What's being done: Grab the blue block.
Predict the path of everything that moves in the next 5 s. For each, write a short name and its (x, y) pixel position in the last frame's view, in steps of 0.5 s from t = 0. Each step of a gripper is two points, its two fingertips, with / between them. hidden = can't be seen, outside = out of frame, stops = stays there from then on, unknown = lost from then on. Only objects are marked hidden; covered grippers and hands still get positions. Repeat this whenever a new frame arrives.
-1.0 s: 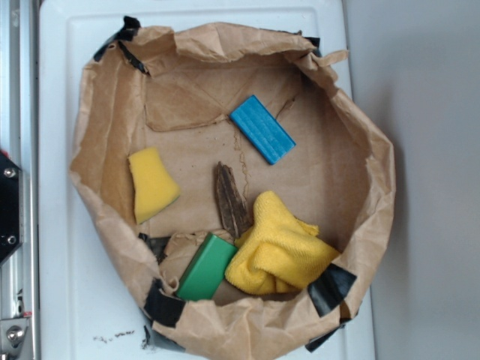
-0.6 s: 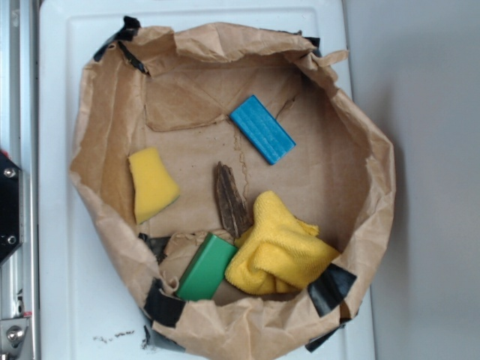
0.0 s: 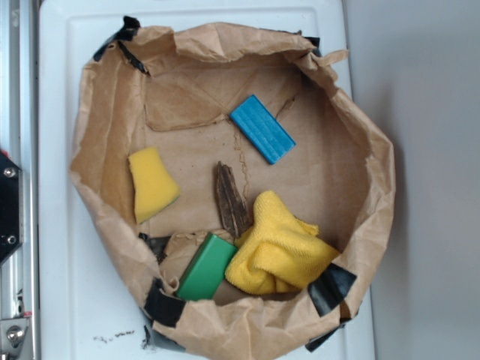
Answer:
black robot gripper: outside outside outside (229, 311)/(304, 266) (236, 306)/(311, 256) (254, 242)/(322, 191) (229, 195)/(300, 150) (224, 196)/(292, 150) (227, 195)/(295, 152) (213, 171)/(284, 128) (219, 178)/(281, 147)

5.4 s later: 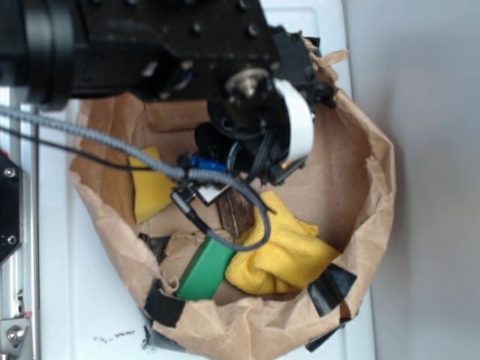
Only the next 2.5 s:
blue block: hidden hidden (263, 130) (258, 131) (250, 133) (242, 135)
black robot gripper: (223, 184)/(277, 161) (220, 149)/(278, 123) (225, 131)/(281, 105) (228, 137)/(279, 109) (220, 139)/(273, 107) (212, 142)/(266, 105)

